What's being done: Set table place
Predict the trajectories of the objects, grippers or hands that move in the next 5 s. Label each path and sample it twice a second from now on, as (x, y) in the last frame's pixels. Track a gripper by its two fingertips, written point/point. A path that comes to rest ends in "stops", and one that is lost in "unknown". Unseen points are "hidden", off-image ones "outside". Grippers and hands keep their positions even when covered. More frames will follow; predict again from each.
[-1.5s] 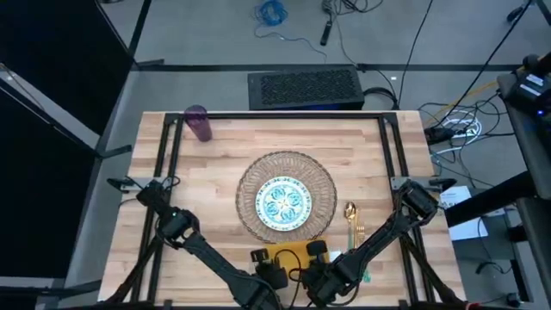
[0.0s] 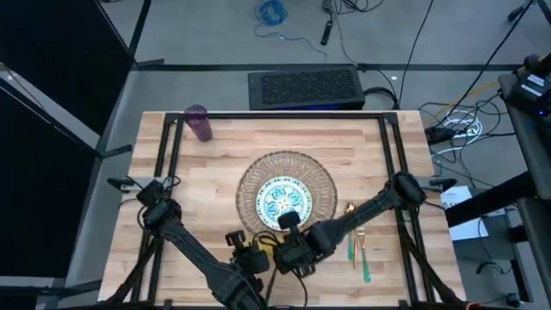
yellow cloth napkin: (272, 253) (264, 242) (257, 231) (249, 220) (242, 212) (231, 199) (226, 195) (225, 194) (220, 194) (233, 194) (238, 195)
left gripper: (257, 262)/(259, 264) (250, 254)/(252, 256) (243, 246)/(245, 248) (236, 238)/(238, 240) (232, 231)/(235, 233) (223, 217)/(226, 220) (219, 214)/(221, 217) (219, 214)/(221, 217) (215, 214)/(218, 217) (228, 216)/(231, 219) (235, 219)/(238, 222)
right gripper: (288, 242)/(290, 239) (279, 228)/(281, 227) (270, 214)/(272, 215) (261, 200)/(263, 202) (251, 191)/(253, 194) (241, 178)/(244, 181) (233, 176)/(236, 178) (231, 174)/(234, 177) (228, 174)/(231, 177) (239, 174)/(242, 177) (243, 173)/(245, 178)

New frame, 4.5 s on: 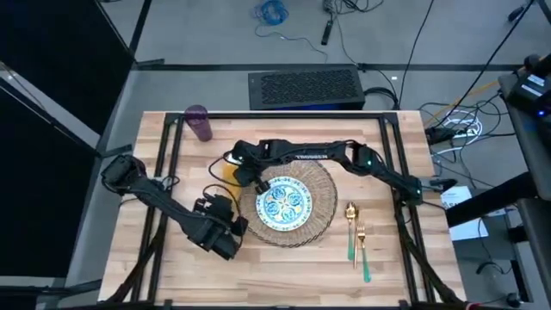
left gripper: (228, 216)/(231, 219) (235, 219)/(238, 222) (226, 215)/(236, 225) (224, 203)/(232, 217) (227, 204)/(231, 219) (236, 204)/(237, 216) (236, 186)/(234, 198) (236, 189)/(235, 196) (237, 185)/(237, 194) (239, 181)/(239, 192) (246, 176)/(247, 188)
right gripper: (239, 174)/(242, 177) (243, 173)/(245, 178) (246, 162)/(248, 175) (242, 201)/(246, 214) (243, 170)/(246, 191) (240, 183)/(244, 203) (240, 208)/(246, 222) (243, 205)/(247, 220) (251, 180)/(251, 198) (260, 155)/(254, 175) (277, 152)/(271, 171)

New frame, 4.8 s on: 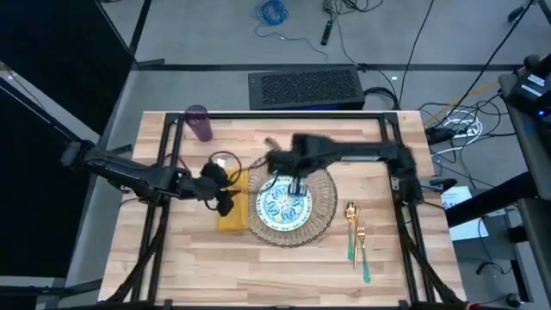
left gripper: (239, 178)/(240, 191) (256, 172)/(258, 183) (273, 165)/(275, 175) (288, 153)/(291, 162) (290, 140)/(294, 149) (282, 126)/(289, 133) (282, 137)/(287, 145) (276, 154)/(278, 164) (256, 165)/(255, 177) (247, 167)/(245, 179) (255, 178)/(253, 189)
right gripper: (265, 139)/(257, 161) (295, 171)/(294, 185) (324, 203)/(331, 210) (347, 227)/(359, 227) (342, 223)/(355, 221) (338, 220)/(351, 215) (331, 219)/(342, 213) (322, 219)/(332, 211) (308, 215)/(317, 206) (298, 214)/(307, 204) (321, 232)/(333, 224)

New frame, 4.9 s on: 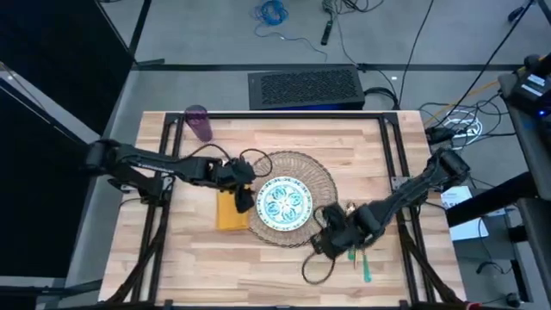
gold fork with green handle: (364, 253) hidden hidden hidden (366, 254) (348, 247) (288, 215) (248, 201) (232, 200) stops
left gripper: (255, 177)/(253, 189) (255, 179)/(254, 190) (256, 180)/(254, 191) (256, 180)/(254, 191) (256, 180)/(254, 191) (250, 176)/(248, 188) (229, 166)/(227, 178) (220, 168)/(218, 180) stops
right gripper: (318, 231)/(329, 222) (337, 237)/(348, 232) (355, 244)/(367, 242) (357, 245)/(366, 244) (360, 247)/(365, 246) (344, 239)/(348, 238) (286, 211)/(290, 209) (247, 200)/(250, 197) (230, 200)/(234, 197) (231, 201)/(236, 198) (238, 206)/(245, 199)

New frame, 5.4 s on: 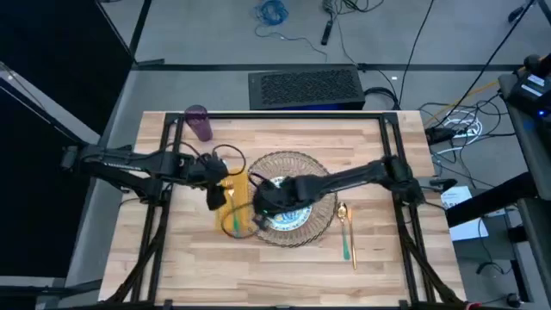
left gripper: (228, 174)/(226, 188) (261, 185)/(262, 196) (273, 184)/(274, 196) (283, 172)/(284, 184) (284, 170)/(286, 181) (280, 176)/(282, 188) (273, 176)/(275, 188) (270, 180)/(272, 192) (264, 183)/(265, 194) (251, 175)/(251, 185) (245, 171)/(245, 181)
right gripper: (254, 213)/(260, 202) (292, 228)/(302, 222) (308, 232)/(319, 226) (315, 232)/(326, 226) (310, 233)/(321, 228) (306, 234)/(317, 229) (297, 228)/(308, 222) (294, 225)/(305, 219) (304, 233)/(316, 227) (323, 233)/(335, 227) (333, 232)/(343, 227)

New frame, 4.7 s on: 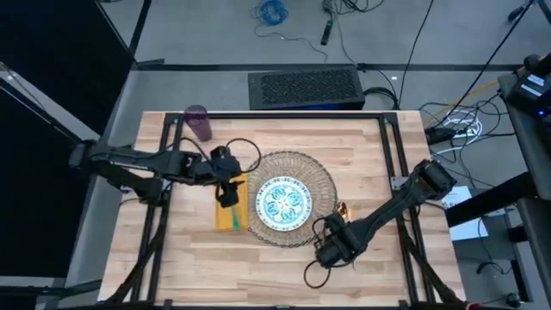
gold spoon with green handle: (344, 229) (344, 229) (344, 228) (342, 225) hidden hidden hidden hidden (319, 200) stops
right gripper: (331, 233)/(343, 227) (334, 232)/(344, 227) (338, 230)/(345, 227) (339, 226)/(344, 224) (324, 202)/(329, 200) (317, 197)/(321, 195) (316, 199)/(321, 197) (318, 206)/(325, 202) (322, 213)/(330, 207) (335, 228)/(345, 223) (345, 238)/(356, 234)

